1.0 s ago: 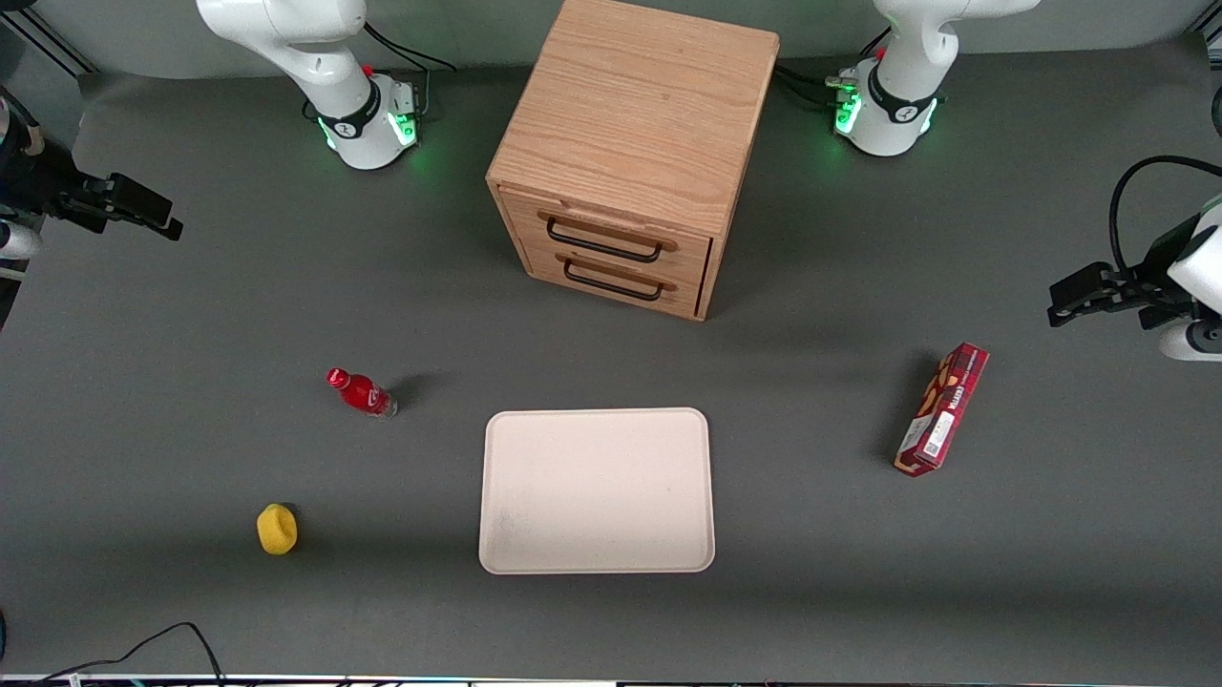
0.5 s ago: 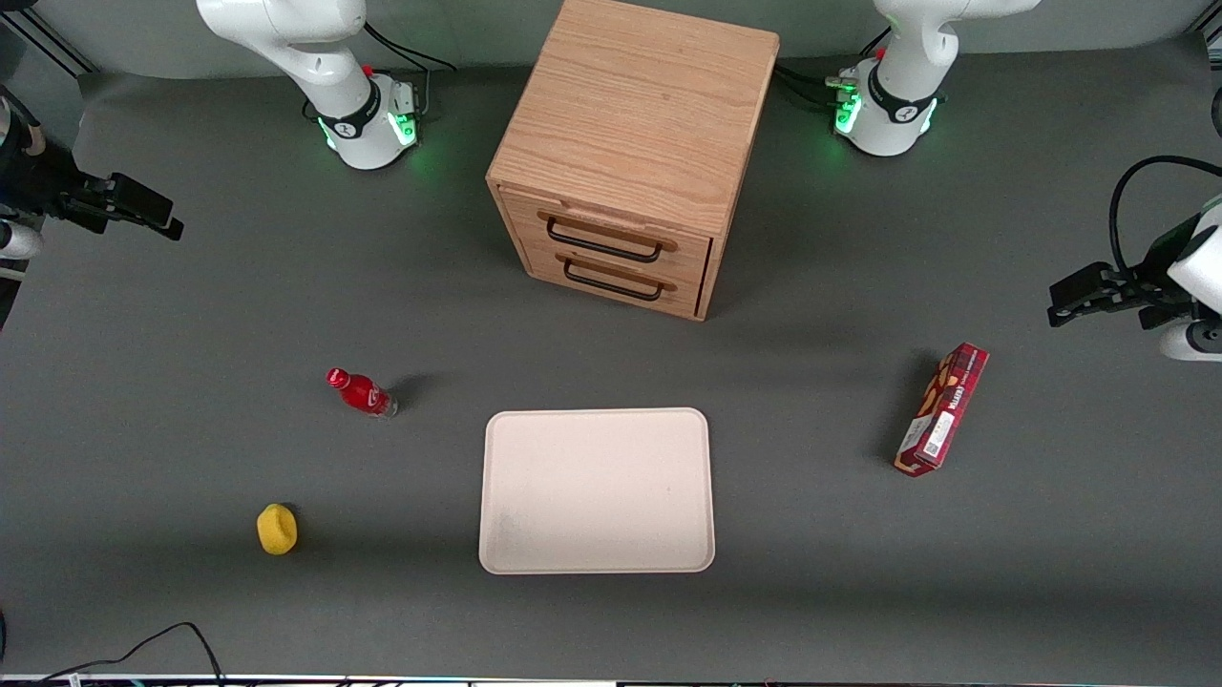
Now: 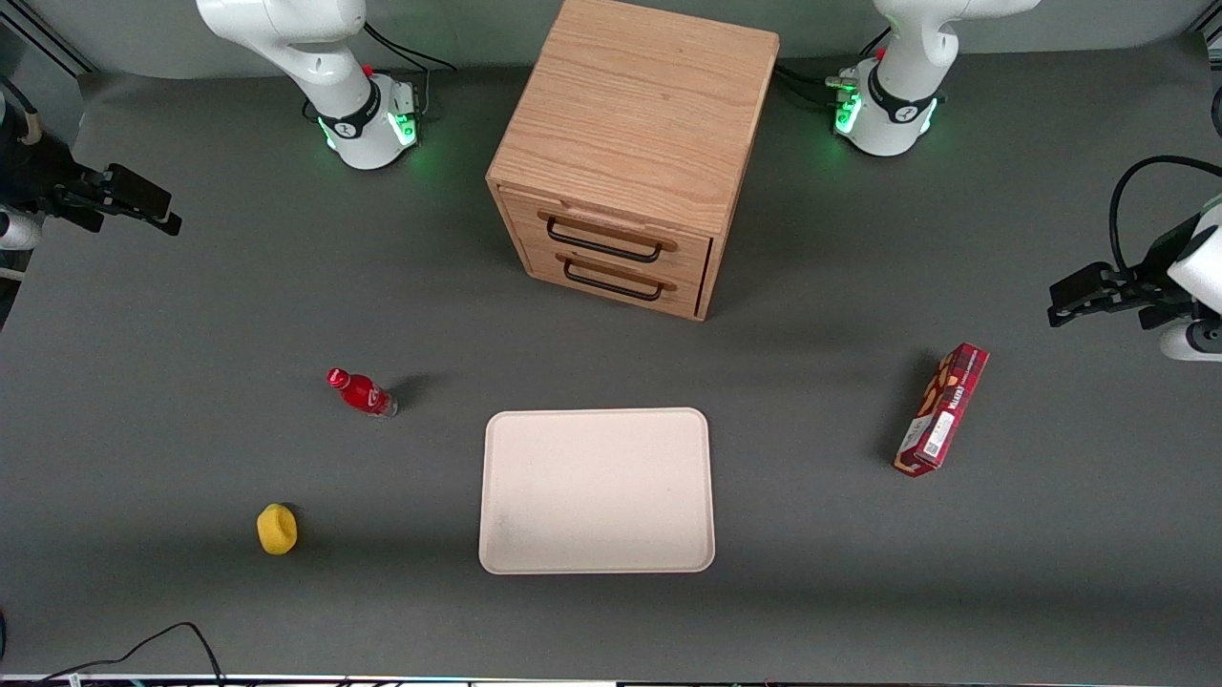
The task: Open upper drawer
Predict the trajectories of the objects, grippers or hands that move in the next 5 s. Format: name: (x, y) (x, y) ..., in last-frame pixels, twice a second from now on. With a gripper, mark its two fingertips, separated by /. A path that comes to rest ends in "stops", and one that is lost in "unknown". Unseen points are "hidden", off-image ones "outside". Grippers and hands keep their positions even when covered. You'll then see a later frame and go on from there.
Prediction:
wooden upper drawer with black handle: (624, 162) (624, 162) (624, 162) (624, 162) (624, 162) (624, 162) (624, 162) (624, 162) (624, 162) (624, 162) (615, 191)
gripper: (105, 226)/(177, 229) (106, 237)/(179, 235) (124, 244)/(196, 224) (267, 225)/(321, 168) (417, 210)/(451, 143) (498, 275)/(530, 216) (541, 285)/(574, 230) (563, 285)/(597, 233) (570, 288)/(602, 237) (571, 295)/(603, 246) (563, 327)/(596, 279)

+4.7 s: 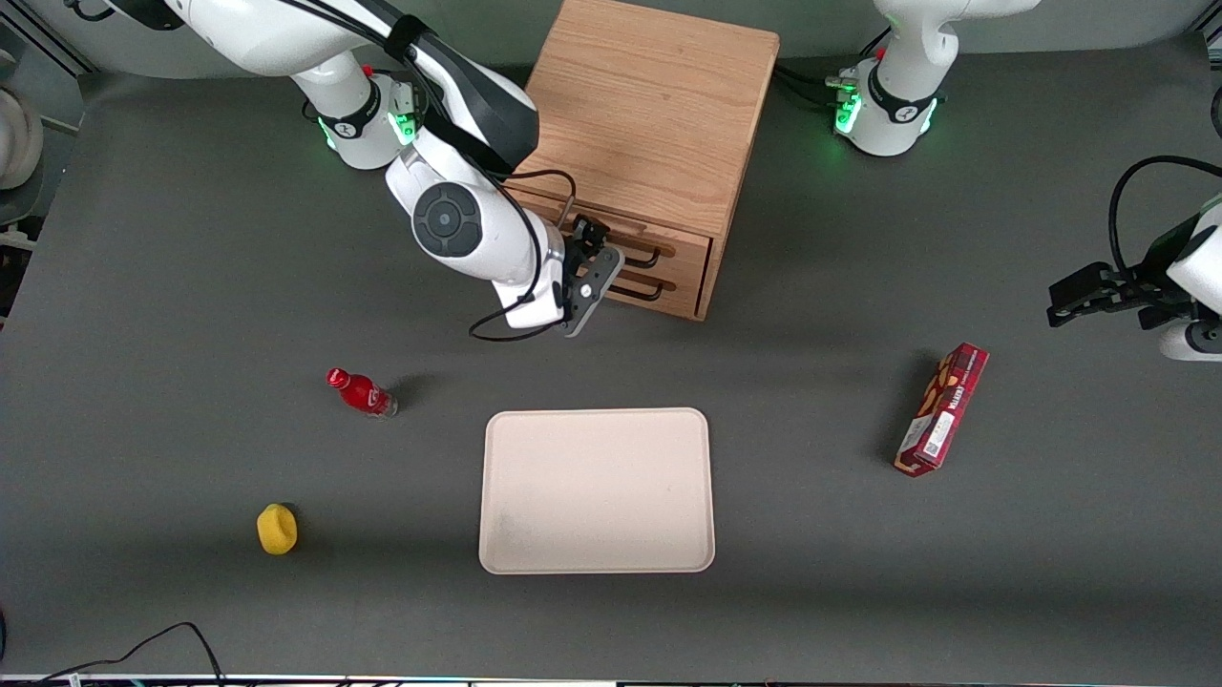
wooden upper drawer with black handle: (622, 168) (610, 206) (599, 239) (593, 258) (590, 268) (588, 276) (585, 285) (580, 298) (577, 307) stops
gripper: (571, 300)/(603, 251) (556, 342)/(590, 294) (538, 379)/(573, 332) (524, 391)/(561, 345) (508, 397)/(544, 350) (501, 410)/(537, 362) (501, 420)/(537, 371) (491, 440)/(526, 389) (486, 445)/(521, 392) (459, 383)/(511, 334) (271, 279)/(349, 283)

